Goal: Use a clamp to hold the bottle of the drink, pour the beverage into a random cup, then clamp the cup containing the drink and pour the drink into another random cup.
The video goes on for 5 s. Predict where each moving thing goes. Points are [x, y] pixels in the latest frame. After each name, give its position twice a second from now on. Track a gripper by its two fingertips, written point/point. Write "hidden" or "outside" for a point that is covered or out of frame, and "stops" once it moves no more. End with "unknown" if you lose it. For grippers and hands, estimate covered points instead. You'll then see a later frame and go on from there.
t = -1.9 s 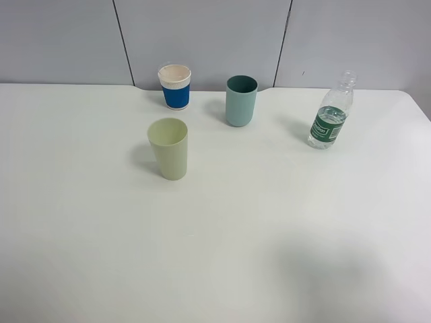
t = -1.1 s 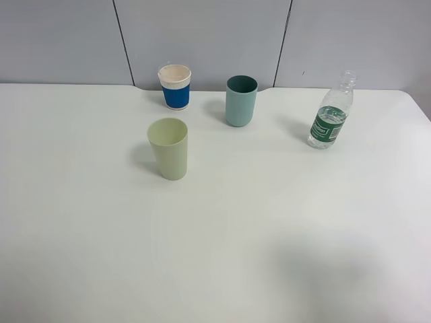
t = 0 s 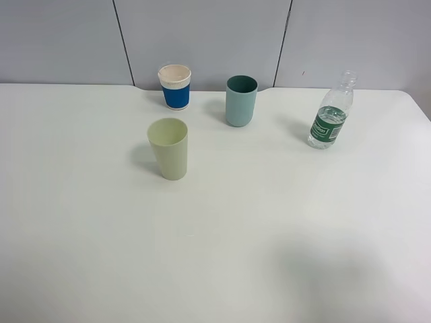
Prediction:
right gripper: outside outside outside outside [414, 108]/[419, 94] [394, 114]/[401, 99] [362, 124]/[370, 108] [330, 135]/[340, 117] [321, 137]/[332, 120] [319, 137]/[330, 121] [318, 138]/[329, 123]

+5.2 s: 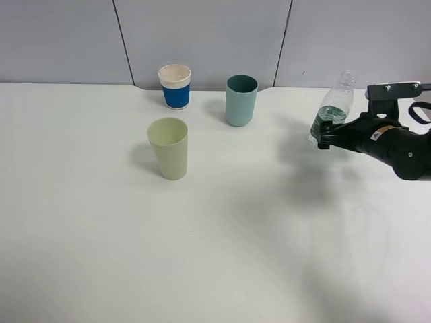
clear plastic bottle with green label: [332, 113] [332, 113] [332, 113] [330, 114] [327, 115] [311, 95] [282, 77] [255, 66] [232, 55] [208, 69] [209, 66]
right gripper: [318, 139]/[329, 123] [308, 132]/[330, 118] [306, 122]/[329, 110] [304, 127]/[324, 113] [303, 131]/[319, 116] [286, 118]/[299, 99] [259, 105]/[271, 83] [235, 97]/[245, 73] [215, 93]/[224, 61] [203, 110]/[207, 68] [211, 108]/[215, 58]

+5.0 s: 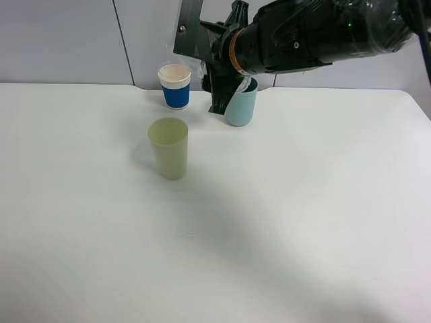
clear plastic bottle with green label: [209, 66] [204, 71] [201, 73] [203, 69] [204, 68] [205, 66] [205, 65] [206, 64] [207, 62] [209, 59] [210, 58]
right gripper: [212, 108]/[215, 57] [207, 115]/[208, 51] [208, 118]/[202, 46] [216, 115]/[198, 42] [222, 112]/[196, 40] [227, 108]/[195, 40] [232, 104]/[193, 42] [234, 102]/[193, 41] [235, 100]/[195, 40] [238, 95]/[197, 38] [239, 93]/[197, 37]

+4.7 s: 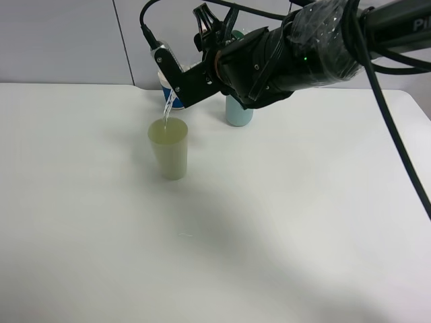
clear plastic bottle with green label: [209, 58] [210, 58] [211, 58] [211, 58] [211, 59] [203, 66] [202, 66] [208, 71] [223, 62] [235, 60] [250, 83]
right gripper: [239, 94]/[198, 37] [240, 93]/[197, 38] [241, 91]/[195, 40] [242, 89]/[193, 42] [242, 87]/[192, 43] [237, 89]/[182, 52] [236, 90]/[182, 51] [217, 107]/[201, 54] [197, 98]/[217, 54] [203, 87]/[225, 60] [228, 112]/[241, 86]

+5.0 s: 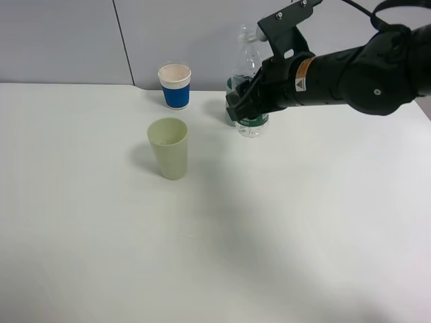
clear plastic bottle with green label: [250, 83] [284, 99] [298, 111] [294, 132] [293, 134] stops
right gripper: [228, 112]/[241, 86] [260, 132]/[271, 105] [267, 141]/[281, 114] [264, 156]/[279, 133] [264, 157]/[279, 135] [264, 154]/[272, 133] [272, 134]/[274, 112] [303, 93]/[302, 62] [356, 67]/[353, 27] outside outside

